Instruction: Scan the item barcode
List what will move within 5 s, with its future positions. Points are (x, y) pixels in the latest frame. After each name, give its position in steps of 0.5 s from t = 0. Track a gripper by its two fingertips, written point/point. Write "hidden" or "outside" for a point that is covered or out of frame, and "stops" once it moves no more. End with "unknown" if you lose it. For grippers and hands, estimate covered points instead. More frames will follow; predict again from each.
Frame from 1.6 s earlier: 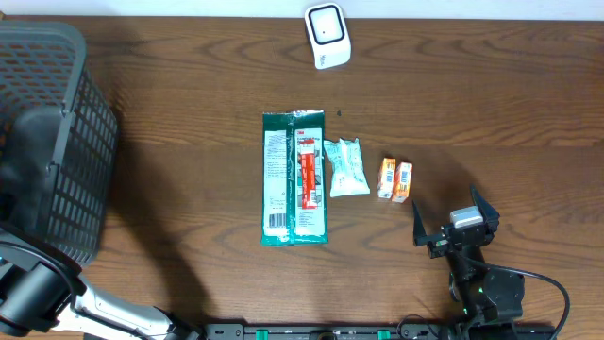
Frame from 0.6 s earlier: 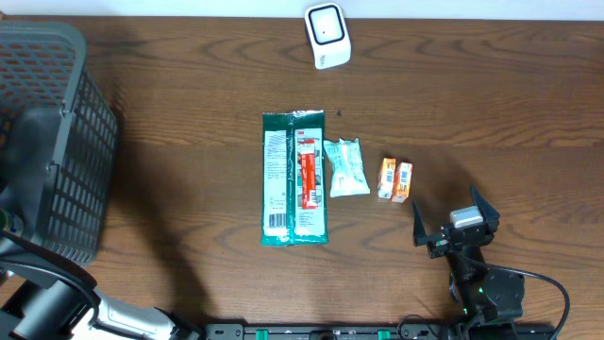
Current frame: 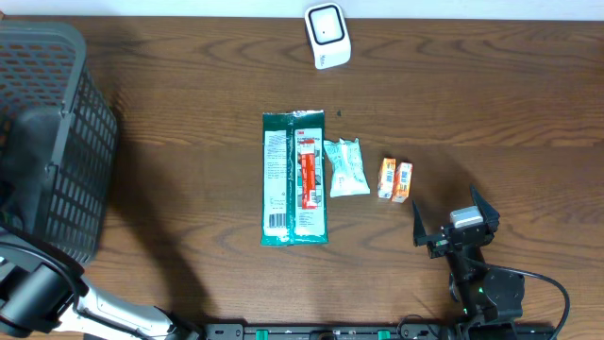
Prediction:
small jar with green lid: hidden hidden (5, 215) hidden (30, 119) (98, 142) (210, 179) (244, 198) (250, 202) stops
robot's left gripper: outside/(3, 204) outside/(2, 203) outside outside outside (96, 176)/(137, 157) (200, 167)/(234, 165) (229, 186)/(258, 189) (234, 190)/(262, 194) (231, 188)/(270, 193) (228, 165)/(270, 165)

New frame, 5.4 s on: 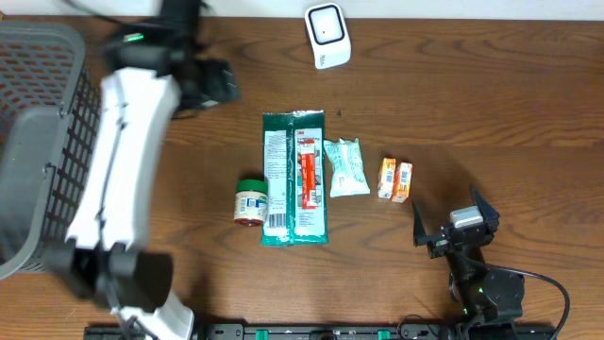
robot's left gripper: (175, 106)/(221, 90) (127, 106)/(174, 82) stops
robot's right gripper: (414, 202)/(466, 188) (414, 202)/(466, 188) (414, 202)/(466, 188) (414, 202)/(466, 188) (414, 202)/(466, 188) (414, 202)/(466, 188) (414, 202)/(466, 187) (415, 200)/(466, 188) (446, 188)/(507, 177) (452, 152)/(515, 146) (385, 151)/(427, 145)

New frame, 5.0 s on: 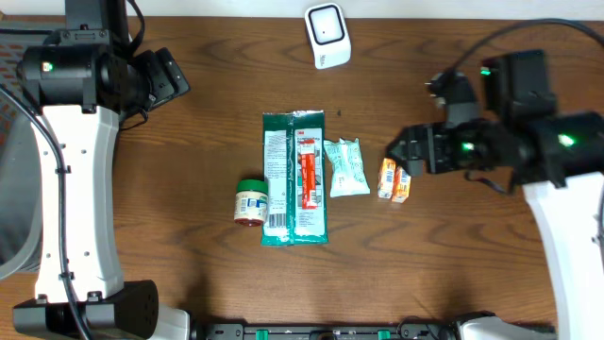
mint green wipes packet: (347, 168) (347, 168) (347, 168) (347, 168) (347, 168) (347, 168) (347, 168) (347, 169) (346, 163) (343, 151) (348, 139)
robot's right gripper: (385, 151)/(427, 145) (363, 138)/(401, 131) (391, 109)/(428, 107) (385, 97)/(419, 94) (365, 112)/(394, 108) (346, 138)/(372, 131) (335, 154)/(357, 145) (341, 152)/(346, 149) (350, 132)/(350, 132) (351, 126)/(351, 126) (349, 119)/(349, 119)

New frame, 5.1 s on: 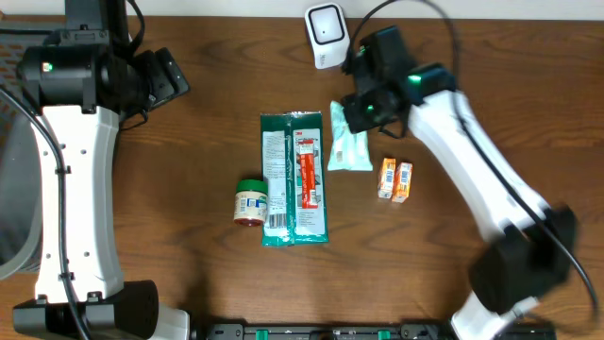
mint green wipes packet: (349, 137) (382, 114) (369, 62) (337, 23) (336, 14) (342, 5) (339, 9) (333, 12) (330, 19) (323, 21) (315, 23)
robot's right gripper: (354, 114)/(354, 114) (392, 102)/(392, 102) (393, 60)/(393, 60) (332, 6)/(332, 6) outside outside outside (316, 8)/(316, 8) (311, 17)/(311, 17) (310, 17)/(310, 17) (302, 17)/(302, 17)

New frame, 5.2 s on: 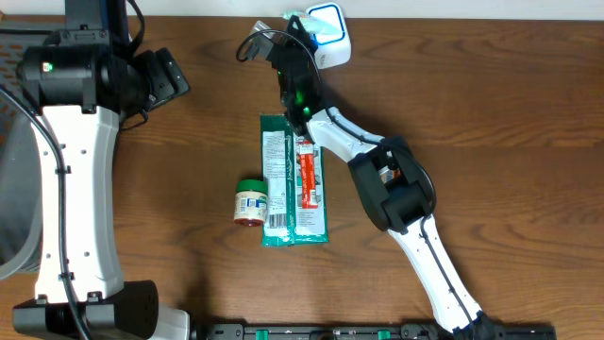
mint green wipes packet: (311, 24) (335, 16) (396, 35) (467, 85) (472, 113) (478, 142) (479, 147) (501, 165) (507, 168) stops
robot's right gripper: (296, 20)/(296, 20) outside outside (509, 87)/(510, 87) (487, 129)/(500, 131) (471, 138)/(511, 142) (473, 142)/(476, 142) (504, 159)/(504, 159) (500, 120)/(526, 127) (362, 94)/(399, 94) (299, 154)/(327, 148)

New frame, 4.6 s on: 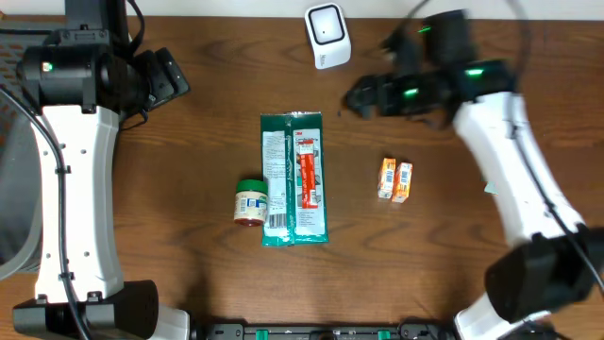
red stick sachet: (308, 174) (308, 174) (315, 173) (331, 170) (332, 170) (333, 169) (335, 166) (329, 168) (314, 177) (310, 182) (310, 183)
robot's right gripper: (339, 106)/(373, 105) (294, 157)/(317, 152) (312, 153)/(312, 153) (330, 148)/(330, 148) (320, 142)/(339, 144) (322, 155)/(339, 153) (339, 153)/(339, 153) (334, 129)/(334, 129) (325, 165)/(325, 165) (316, 144)/(340, 177) (335, 130)/(346, 125)

